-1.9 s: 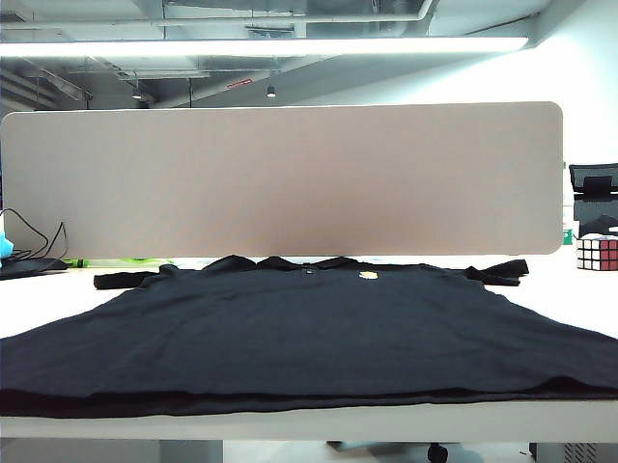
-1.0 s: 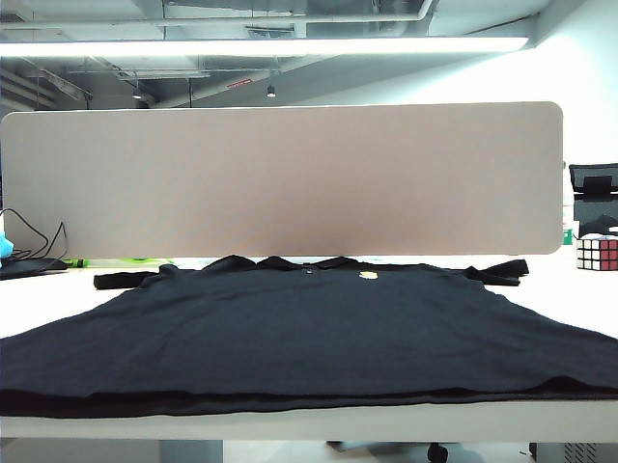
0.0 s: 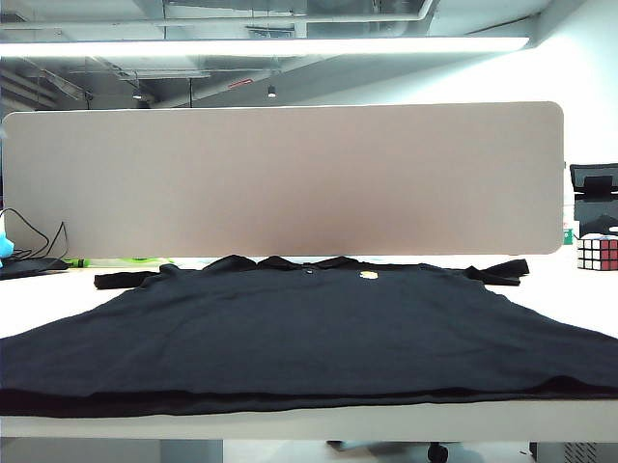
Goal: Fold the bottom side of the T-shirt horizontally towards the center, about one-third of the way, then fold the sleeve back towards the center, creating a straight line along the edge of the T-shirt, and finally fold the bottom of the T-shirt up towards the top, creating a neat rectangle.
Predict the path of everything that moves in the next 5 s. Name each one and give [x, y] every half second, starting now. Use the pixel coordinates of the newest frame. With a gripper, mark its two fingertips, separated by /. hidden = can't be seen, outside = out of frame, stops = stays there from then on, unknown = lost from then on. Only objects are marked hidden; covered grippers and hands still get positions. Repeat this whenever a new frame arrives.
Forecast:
robot's left gripper: outside [3, 276]/[6, 274] outside outside outside outside outside outside outside outside outside

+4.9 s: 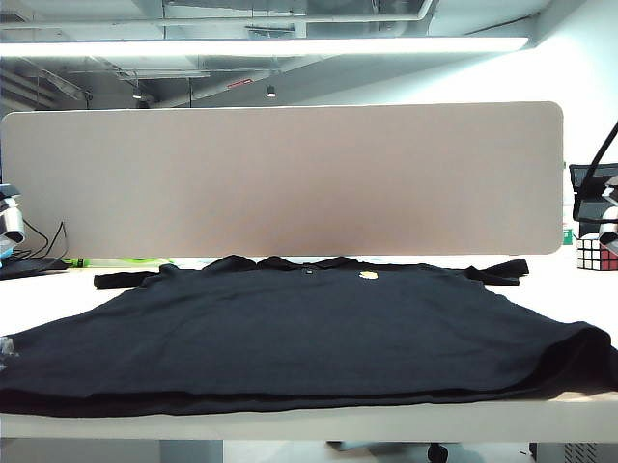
black polo T-shirt: [309, 333] [307, 312] [306, 287] [298, 277] [287, 284] [296, 300] stops
robot's left gripper: outside outside outside outside [101, 197]/[104, 195] [72, 232]/[115, 212] [27, 270]/[72, 248] [43, 291]/[86, 270] [50, 292]/[91, 272] [67, 294]/[104, 272] [88, 292]/[98, 286]
robot's right gripper: outside outside outside outside [505, 201]/[506, 201] [485, 193]/[511, 206] [520, 236]/[555, 251] [553, 252]/[589, 268] [544, 275]/[578, 291] [530, 272]/[560, 289] [511, 285]/[517, 288]

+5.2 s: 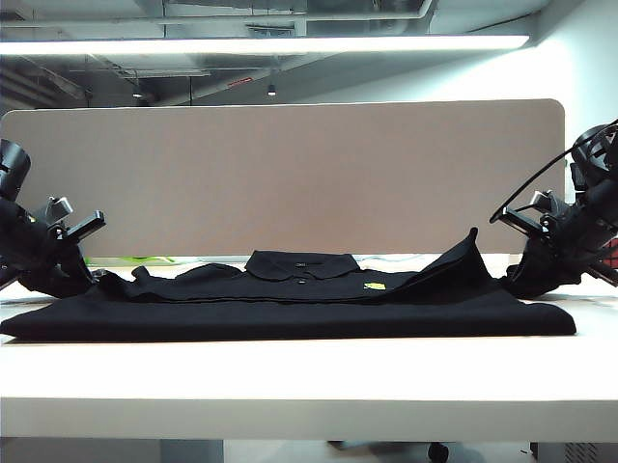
black polo T-shirt: [297, 303] [295, 302] [291, 305] [290, 311] [290, 311] [290, 311] [290, 311] [290, 311] [290, 311] [290, 311] [262, 312]
robot's left gripper: [90, 292]/[96, 288] [150, 256]/[152, 254] [239, 258]/[240, 257] [216, 260]/[237, 248] [35, 207]/[62, 193] outside/[38, 287] outside/[27, 299] outside/[49, 313] [25, 348]/[74, 315] [55, 347]/[84, 327] [39, 353]/[43, 351]
robot's right gripper: [515, 286]/[518, 288] [461, 243]/[462, 244] [354, 267]/[355, 268] [338, 213]/[354, 229] [525, 128]/[548, 147] [568, 250]/[605, 281] [564, 279]/[609, 315] [563, 302]/[608, 339] [519, 302]/[562, 337] [516, 314]/[545, 337] [540, 318]/[542, 319]

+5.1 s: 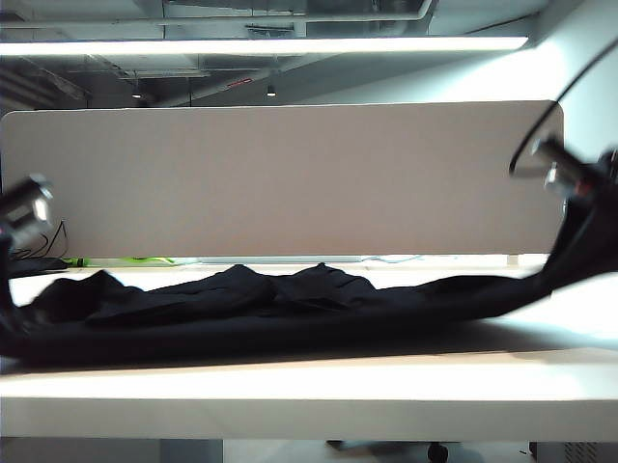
black polo T-shirt: [257, 313] [288, 225] [285, 221] [288, 259] [290, 284] stops
robot's left gripper: [13, 351]/[18, 348] [7, 190]/[11, 187] [109, 135]/[112, 133] [145, 217]/[152, 213] [106, 176]/[139, 157] [107, 85]/[108, 85] outside outside outside outside outside
robot's right gripper: [543, 293]/[544, 295] [561, 132]/[563, 134] [482, 161]/[483, 162] [450, 218]/[456, 223] [470, 164]/[495, 186] [501, 93]/[501, 93] [581, 3]/[581, 3] outside outside outside outside

